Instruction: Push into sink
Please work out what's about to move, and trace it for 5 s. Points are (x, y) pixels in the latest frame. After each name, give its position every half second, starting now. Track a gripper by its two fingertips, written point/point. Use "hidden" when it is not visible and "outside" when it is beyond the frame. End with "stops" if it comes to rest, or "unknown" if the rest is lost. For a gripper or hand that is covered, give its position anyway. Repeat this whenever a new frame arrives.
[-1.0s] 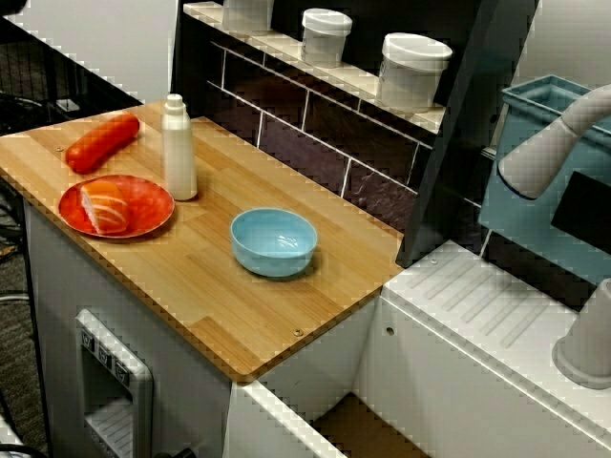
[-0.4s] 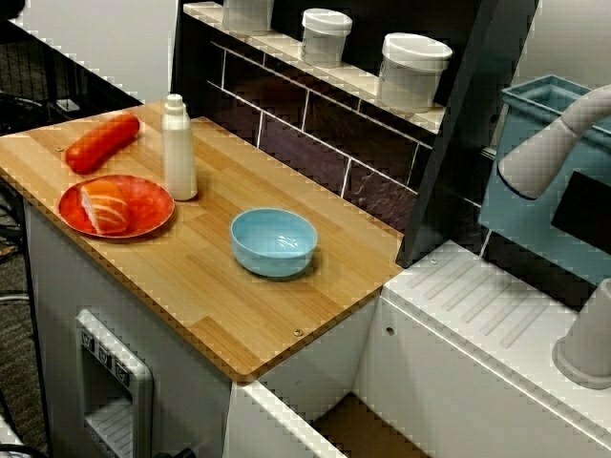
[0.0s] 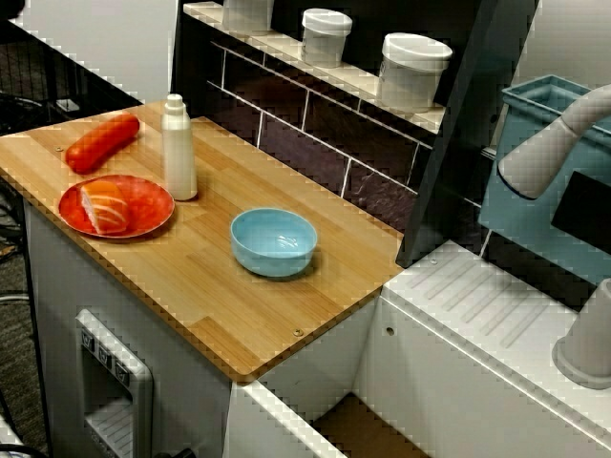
light blue bowl: (274, 242) (274, 242) (274, 242) (274, 242) (274, 242) (274, 242) (274, 242) (274, 242) (274, 242) (277, 251) (290, 295)
black robot gripper: outside (48, 98)/(87, 122) (121, 108)/(164, 135) (187, 116)/(229, 144) (233, 147)/(276, 176) (248, 182)/(290, 213) (260, 218)/(302, 249) (257, 241)/(297, 275) (257, 256)/(295, 297) (267, 265)/(308, 305) (279, 304)/(323, 348)

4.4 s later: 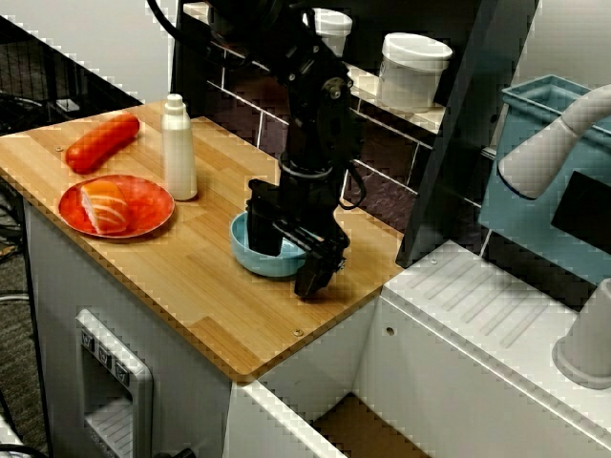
light blue bowl: (274, 242) (287, 286) (300, 330) (313, 374) (338, 407) (366, 438) (384, 456) stops
black robot gripper: (264, 257)/(305, 296) (276, 296)/(320, 340) (288, 335)/(335, 383) (300, 375)/(350, 427) (310, 381)/(363, 432) (318, 380)/(375, 426) (320, 376)/(378, 420) (317, 363)/(376, 406) stops

